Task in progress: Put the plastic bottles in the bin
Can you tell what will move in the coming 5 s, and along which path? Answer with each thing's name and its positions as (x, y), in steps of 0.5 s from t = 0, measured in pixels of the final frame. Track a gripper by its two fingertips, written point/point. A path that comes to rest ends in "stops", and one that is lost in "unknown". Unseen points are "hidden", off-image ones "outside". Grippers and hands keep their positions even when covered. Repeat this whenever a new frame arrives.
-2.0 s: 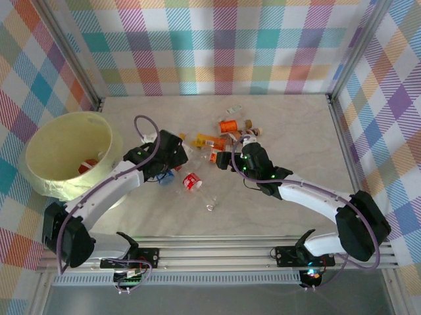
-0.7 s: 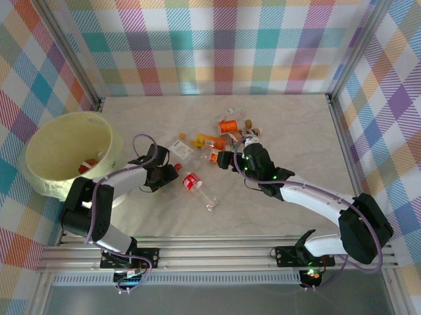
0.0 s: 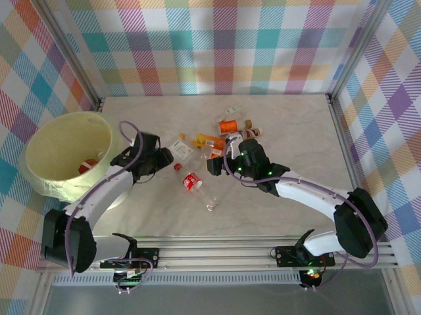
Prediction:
clear bottle with blue label: hidden (137, 115) hidden hidden (80, 156) (88, 167) (89, 169) hidden hidden hidden hidden
robot's left gripper: (155, 164)/(167, 157) (138, 124)/(153, 119) (86, 117)/(105, 112) (56, 137)/(72, 126) (62, 158)/(70, 140) (64, 165)/(70, 140) (70, 152)/(80, 126) (99, 130)/(109, 112) (152, 127)/(168, 119) (151, 127)/(169, 122) (152, 134)/(170, 129)
robot's right gripper: (209, 161)/(228, 154) (203, 155)/(221, 147) (203, 155)/(222, 147) (203, 156)/(222, 147) (203, 157)/(222, 148) (204, 156)/(223, 148) (219, 153)/(240, 152) (246, 144)/(263, 158) (256, 142)/(267, 162) (257, 141)/(262, 161) (260, 146)/(262, 159)

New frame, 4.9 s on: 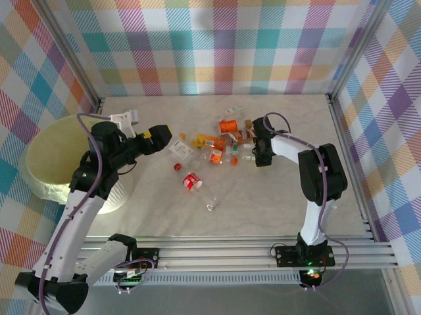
clear bottle with green label: (243, 150) (254, 153) (253, 156) (235, 153) (220, 149) (213, 147) (206, 143) (184, 137) (143, 124) (82, 123) (55, 134)
robot's left gripper: (151, 133)/(170, 129) (156, 133)/(174, 129) (174, 137)/(193, 134) (207, 143)/(225, 150) (211, 140)/(230, 151) (211, 140)/(224, 151) (210, 138)/(221, 146) (178, 129)/(193, 133) (140, 120)/(157, 120) (70, 116)/(85, 106) (53, 143)/(56, 128)
robot's right gripper: (259, 146)/(261, 161) (272, 145)/(274, 158) (263, 135)/(272, 142) (239, 138)/(246, 140) (226, 133)/(233, 134) (219, 133)/(224, 133) (214, 129)/(219, 130) (216, 127)/(227, 127) (226, 128)/(241, 132) (224, 130)/(240, 135) (224, 132)/(241, 136)

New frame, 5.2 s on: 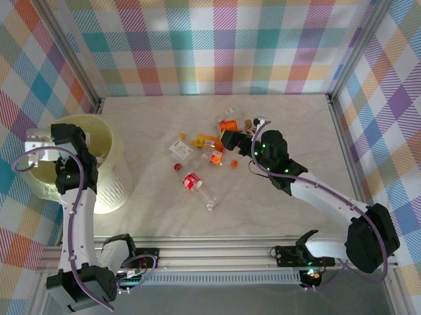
clear bottle with green label: (56, 138) (58, 147) (64, 152) (70, 152) stops
brown coffee bottle: (242, 137) (242, 137) (242, 137) (242, 137) (242, 137) (242, 137) (242, 136) (249, 140) (251, 112) (234, 119) (215, 127)
robot's left gripper: (55, 145)/(54, 130) (62, 153)/(55, 128) (64, 142)/(61, 114) (130, 103)/(145, 91) (163, 113)/(181, 110) (156, 126)/(176, 125) (157, 130)/(178, 129) (162, 132)/(182, 130) (173, 131)/(190, 128) (198, 129)/(213, 130) (209, 121)/(220, 125)
robot's right gripper: (224, 133)/(241, 136) (223, 132)/(240, 135) (224, 132)/(242, 136) (247, 131)/(262, 145) (236, 127)/(245, 146) (234, 127)/(240, 146) (233, 130)/(237, 145) (240, 136)/(243, 147) (239, 119)/(246, 124) (228, 135)/(235, 132) (211, 144)/(215, 139)

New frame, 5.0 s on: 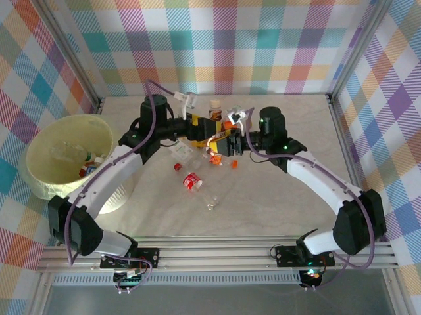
brown coffee bottle: (215, 127) (207, 128) (195, 125) (162, 123) (116, 128) (81, 135) (75, 140) (84, 143) (86, 145) stops
robot's left gripper: (209, 121)/(221, 125) (218, 123)/(222, 126) (201, 114)/(209, 116) (158, 114)/(169, 113) (95, 115)/(107, 110) (53, 133)/(63, 122) (47, 144)/(51, 133) (54, 148)/(54, 129) (54, 139)/(58, 114) (105, 117)/(123, 97) (162, 125)/(185, 113)
robot's right gripper: (211, 144)/(215, 139) (206, 148)/(208, 142) (211, 141)/(224, 132) (230, 129)/(252, 128) (240, 124)/(262, 126) (243, 125)/(266, 127) (245, 126)/(268, 128) (245, 126)/(268, 127) (240, 129)/(263, 130) (240, 129)/(262, 129) (243, 131)/(266, 132)

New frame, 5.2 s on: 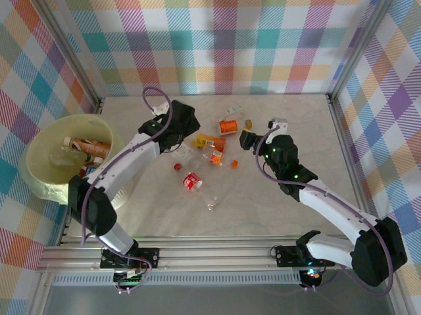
clear bottle with white label: (184, 152) (184, 152) (184, 151) (184, 149) (172, 135) (152, 116) (132, 96) (83, 109) (57, 134) (55, 145) (59, 149)
robot's left gripper: (168, 134)/(189, 122) (172, 152)/(191, 138) (172, 156)/(189, 144) (170, 152)/(185, 140) (169, 151)/(182, 140) (155, 129)/(170, 117) (133, 106)/(152, 98) (75, 114)/(97, 101) (39, 145)/(56, 127) (32, 161)/(47, 141) (33, 165)/(49, 144)
robot's right gripper: (246, 130)/(268, 132) (248, 131)/(271, 133) (249, 132)/(273, 134) (250, 132)/(273, 134) (249, 133)/(273, 135) (237, 138)/(258, 135) (229, 142)/(249, 136) (226, 139)/(245, 134) (224, 139)/(243, 134) (224, 137)/(243, 132) (222, 134)/(241, 131)

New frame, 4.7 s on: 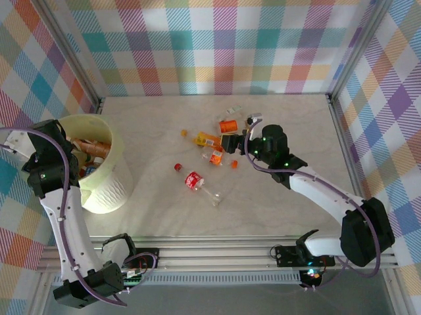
clear bottle with green label: (74, 157) (74, 157) (69, 159) hidden (78, 174) (78, 174) (63, 179) (60, 180) stops
brown coffee bottle: (87, 147) (87, 147) (87, 149) hidden (90, 157) (90, 157) (78, 162) stops
clear bottle with white label: (56, 148) (60, 150) (71, 168) hidden hidden hidden (66, 191) stops
small clear bottle with orange label and cap: (218, 158) (218, 158) (218, 158) (218, 158) (218, 158) (218, 158) (218, 158) (218, 158) (218, 159) (220, 154) (222, 150)
white bin with yellow liner: (76, 163) (76, 163) (76, 163) (76, 163) (84, 169) (86, 170) (70, 175) (66, 177) stops
robot's left gripper: (33, 163)/(48, 143) (32, 166)/(52, 140) (39, 161)/(61, 134) (94, 142)/(107, 124) (152, 135)/(169, 128) (149, 132)/(170, 124) (120, 144)/(143, 131) (146, 139)/(165, 131) (169, 141)/(188, 133) (169, 140)/(187, 129) (188, 135)/(204, 127)
robot's right gripper: (223, 136)/(242, 132) (221, 133)/(240, 130) (219, 131)/(238, 131) (224, 127)/(243, 132) (229, 127)/(248, 134) (227, 128)/(245, 136) (227, 126)/(244, 135) (221, 147)/(237, 138) (223, 168)/(230, 154) (223, 166)/(226, 158) (221, 162)/(227, 155)

